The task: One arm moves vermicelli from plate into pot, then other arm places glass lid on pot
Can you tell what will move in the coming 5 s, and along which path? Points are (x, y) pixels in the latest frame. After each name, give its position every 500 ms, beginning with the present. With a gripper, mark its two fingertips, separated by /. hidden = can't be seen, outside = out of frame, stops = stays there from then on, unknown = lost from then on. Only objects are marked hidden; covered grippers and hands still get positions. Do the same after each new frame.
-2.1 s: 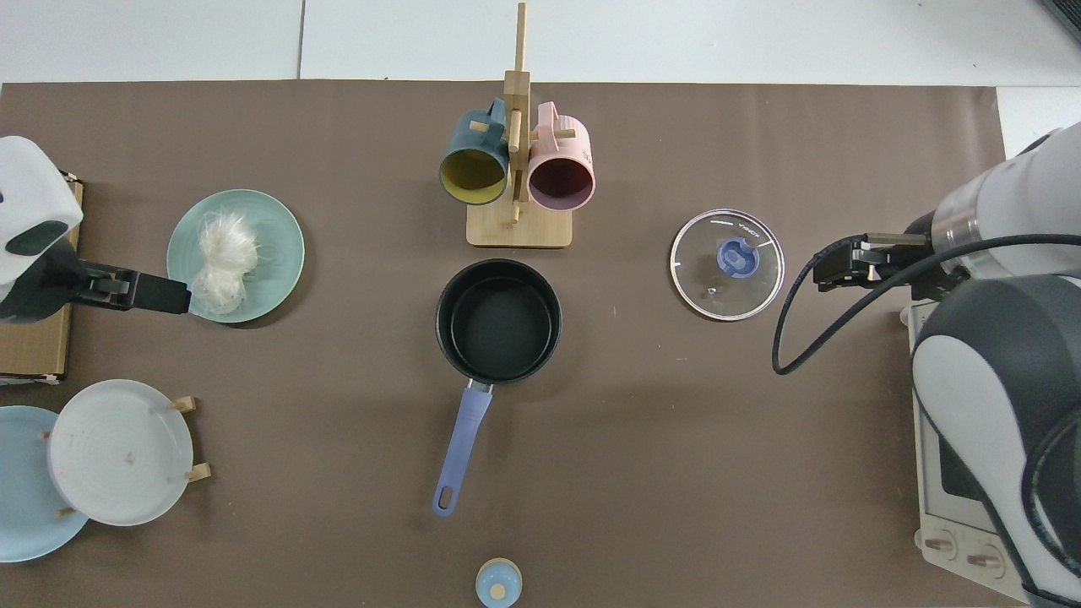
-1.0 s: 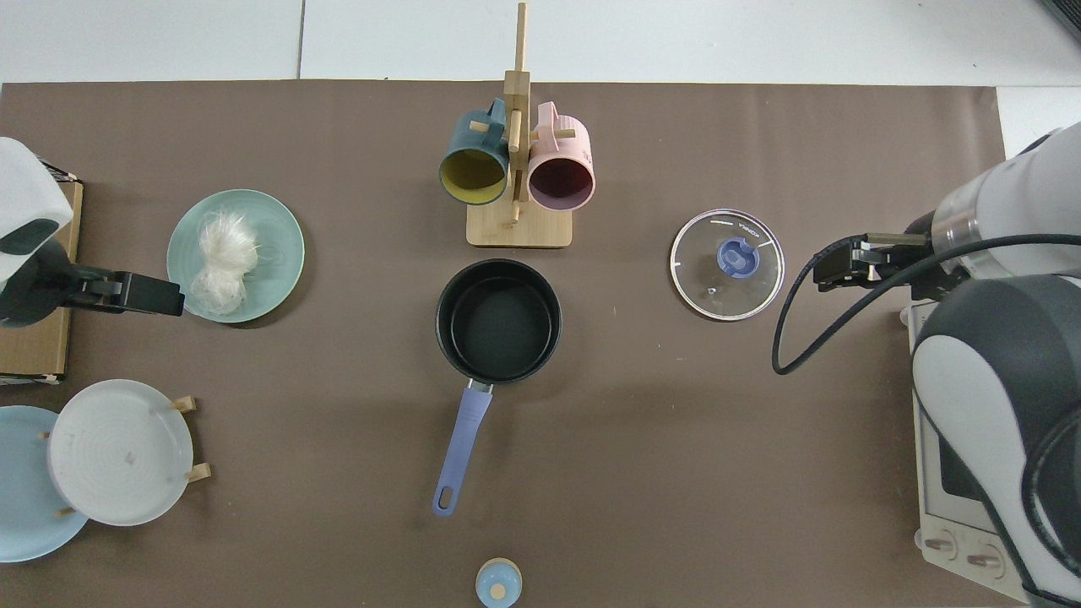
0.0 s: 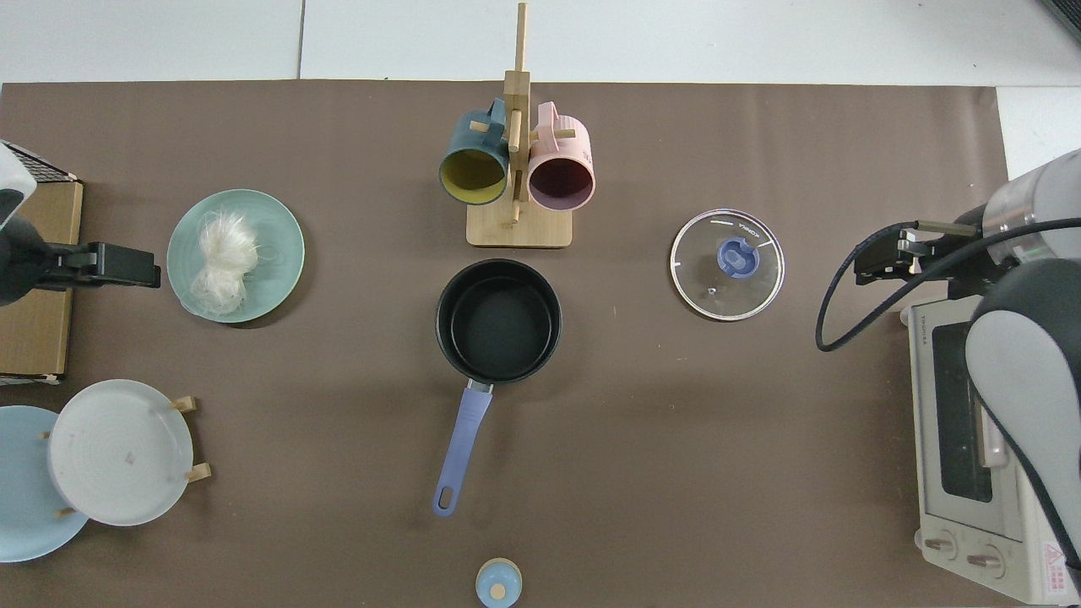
white vermicelli bundle: (225, 262) (225, 262) (225, 262) (225, 262) (225, 262) (225, 262) (222, 263) (209, 260) (268, 281) (390, 314) (467, 322)
robot's left gripper: (156, 277)/(68, 281) (174, 217)/(95, 223) (201, 227)/(131, 222) (239, 269)/(176, 261) (246, 257)/(183, 251) (258, 260)/(201, 257) (251, 256)/(220, 257) (224, 235)/(196, 240) (267, 261)/(232, 270) (428, 290)/(396, 299) (486, 297)/(457, 306)
robot's right gripper: (951, 292)/(866, 278) (945, 294)/(860, 280) (875, 246)/(802, 230) (788, 234)/(724, 222) (774, 245)/(714, 240) (775, 244)/(716, 243) (767, 247)/(710, 246) (755, 245)/(708, 245) (745, 250)/(717, 250) (757, 255)/(706, 255) (757, 265)/(709, 266)

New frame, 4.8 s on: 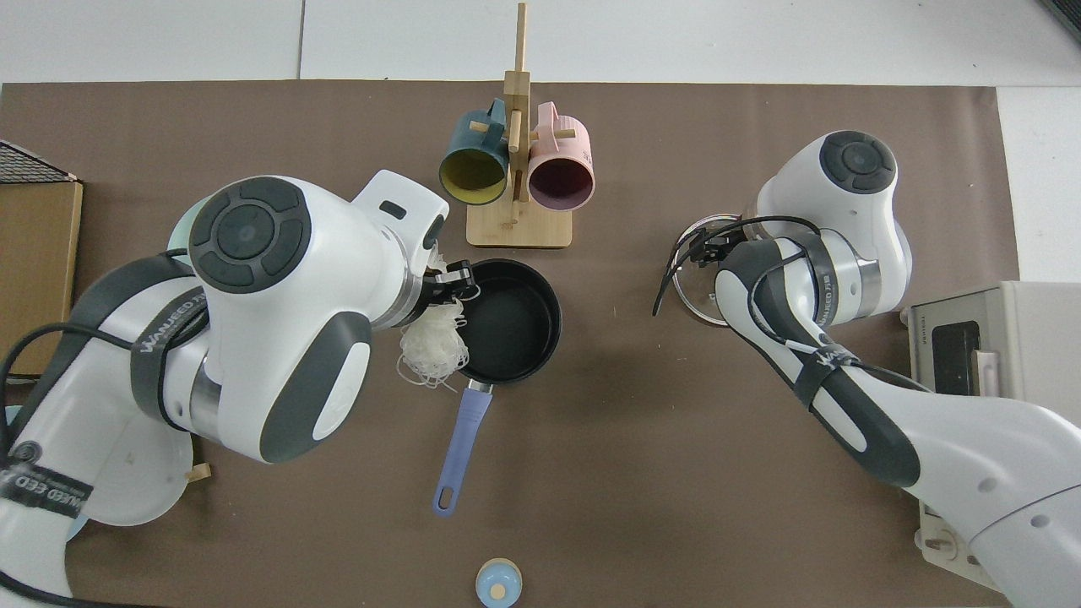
white vermicelli bundle: (436, 319) (500, 326) (504, 327) (497, 327) (493, 326) (493, 326) (493, 326) hidden hidden hidden hidden
glass lid with blue knob: (726, 270) (728, 270) (737, 266) (738, 283) (718, 298) (645, 313) (533, 326) (497, 323) stops
robot's left gripper: (450, 297)/(420, 306) (510, 307)/(483, 317) (515, 308)/(489, 317) (515, 303)/(476, 318) (479, 267)/(414, 297) (316, 274)/(233, 306) (237, 324)/(138, 350) (158, 323)/(60, 336) (150, 311)/(58, 325) (158, 312)/(68, 317) (158, 312)/(67, 317)
robot's right gripper: (757, 261)/(705, 262) (746, 267)/(719, 267) (760, 255)/(732, 255) (776, 269)/(745, 271) (748, 293)/(719, 294) (666, 307)/(635, 304) (567, 326)/(535, 318) (516, 317)/(487, 307) stops

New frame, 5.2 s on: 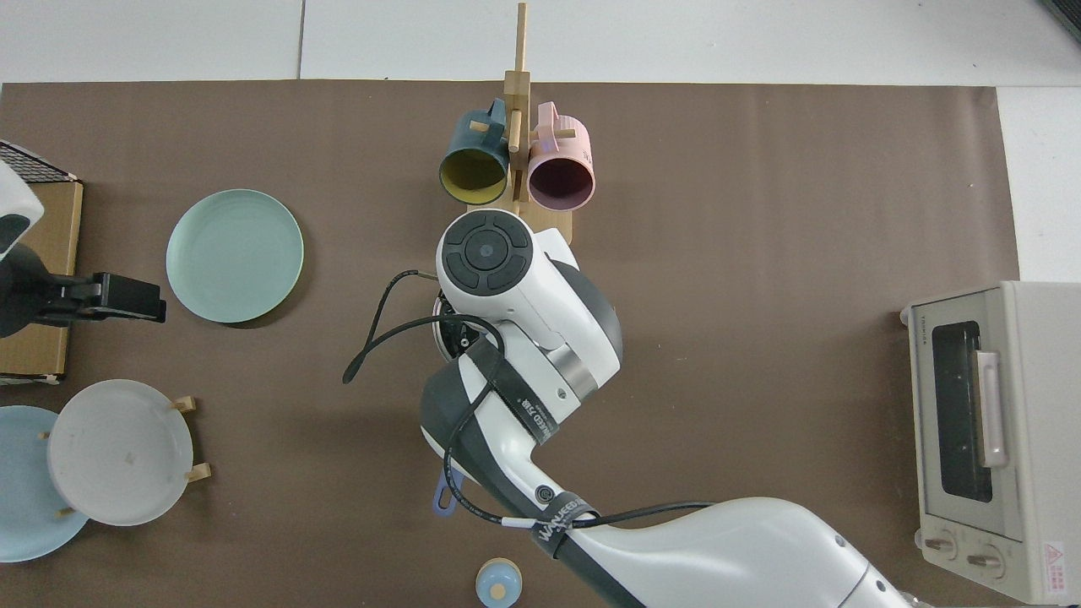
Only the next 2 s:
robot's right gripper: (516, 320)/(488, 310) (516, 320)/(487, 310) (539, 329)/(475, 307) (614, 288)/(539, 264) (778, 229)/(696, 222)

